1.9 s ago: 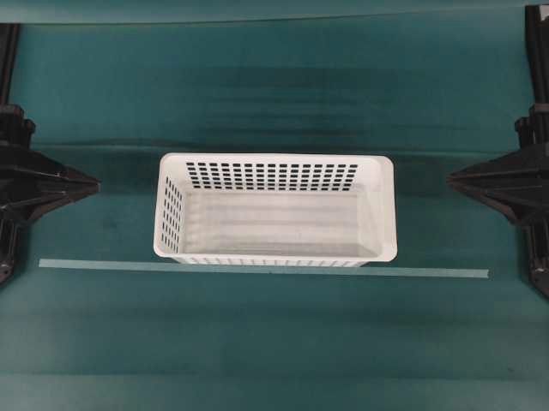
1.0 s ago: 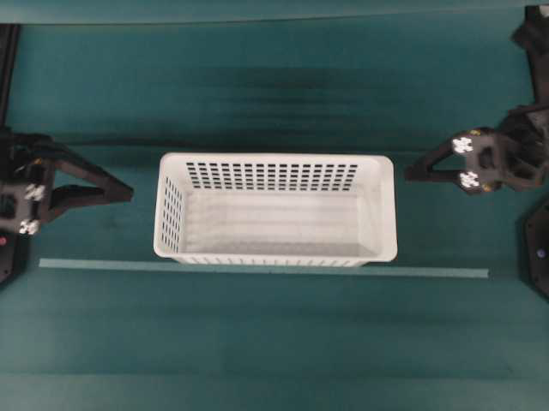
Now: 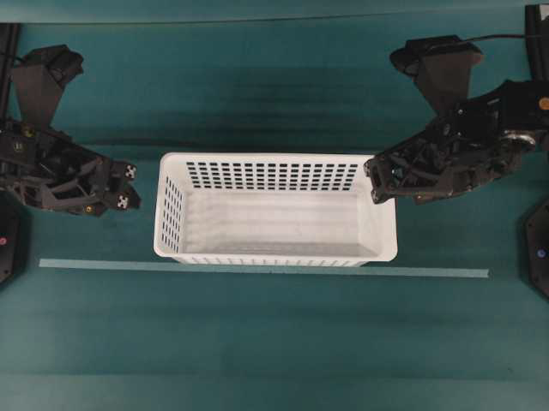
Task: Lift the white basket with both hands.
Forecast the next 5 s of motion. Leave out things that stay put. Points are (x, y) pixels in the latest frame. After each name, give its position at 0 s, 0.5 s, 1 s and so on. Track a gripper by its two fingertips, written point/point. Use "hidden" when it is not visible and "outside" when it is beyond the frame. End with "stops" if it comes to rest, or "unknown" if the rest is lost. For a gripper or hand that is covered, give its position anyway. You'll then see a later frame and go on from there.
white perforated plastic basket: (275, 209) (275, 209) (275, 209) (275, 209) (275, 209) (276, 210) (276, 212) (275, 210) (275, 198) (281, 168) (283, 138)
robot's left gripper: (146, 199)/(147, 199) (127, 197)/(172, 202) (137, 198)/(185, 200) (161, 207)/(210, 209) (168, 211)/(216, 213) (187, 213)/(202, 213) (188, 215)/(192, 215) (189, 214)/(193, 214) (178, 202)/(182, 202) (171, 178)/(176, 177) (161, 149)/(166, 149)
robot's right gripper: (397, 190)/(401, 190) (365, 195)/(419, 190) (350, 204)/(406, 208) (335, 212)/(388, 216) (335, 218)/(387, 221) (353, 222)/(371, 224) (357, 225)/(369, 227) (358, 223)/(369, 224) (365, 211)/(377, 213) (377, 185)/(390, 187) (391, 155)/(406, 156)

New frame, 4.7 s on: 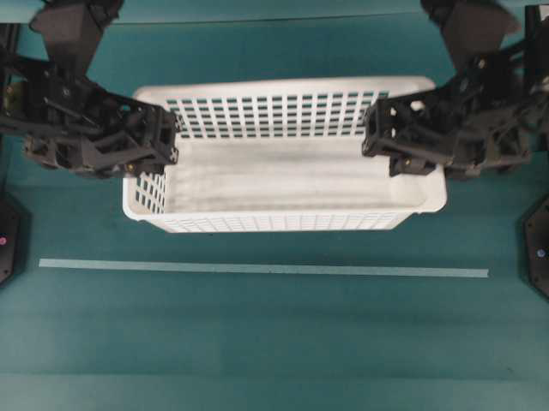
white perforated plastic basket: (284, 155) (282, 127) (281, 99) (288, 78) (296, 69) (299, 71) (310, 97) (300, 133) (289, 158) (280, 173) (276, 184)
robot's left gripper: (171, 165)/(176, 165) (156, 137)/(161, 137) (131, 100)/(136, 100) (134, 71)/(140, 71) (138, 68)/(144, 69) (142, 69)/(148, 70) (167, 103)/(173, 104) (169, 143)/(174, 145) (168, 167)/(173, 168) (169, 184)/(173, 185) (165, 192)/(169, 193)
robot's right gripper: (380, 169)/(394, 171) (393, 148)/(408, 150) (405, 123)/(421, 125) (419, 100)/(435, 103) (429, 99)/(445, 102) (430, 106)/(446, 108) (422, 133)/(438, 134) (398, 170)/(412, 171) (379, 182)/(391, 181) (367, 194)/(379, 194) (361, 203)/(372, 203)

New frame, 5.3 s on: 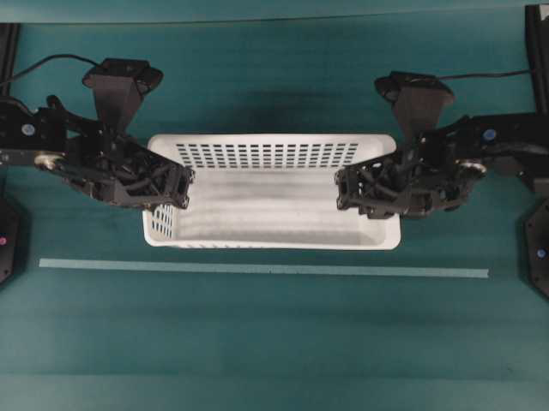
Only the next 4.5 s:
white perforated plastic basket: (272, 192) (273, 201) (274, 209) stops
robot's left gripper: (167, 198)/(171, 199) (174, 208)/(178, 209) (175, 213)/(179, 214) (179, 214)/(182, 215) (184, 213)/(187, 213) (162, 209)/(207, 217) (158, 209)/(203, 218) (146, 197)/(189, 208) (135, 177)/(171, 189) (124, 160)/(143, 189)
robot's right gripper: (357, 210)/(369, 210) (358, 221)/(369, 220) (357, 228)/(368, 227) (359, 232)/(370, 232) (356, 231)/(367, 230) (336, 231)/(386, 229) (340, 225)/(390, 225) (343, 200)/(390, 201) (363, 176)/(407, 176) (349, 155)/(372, 133)

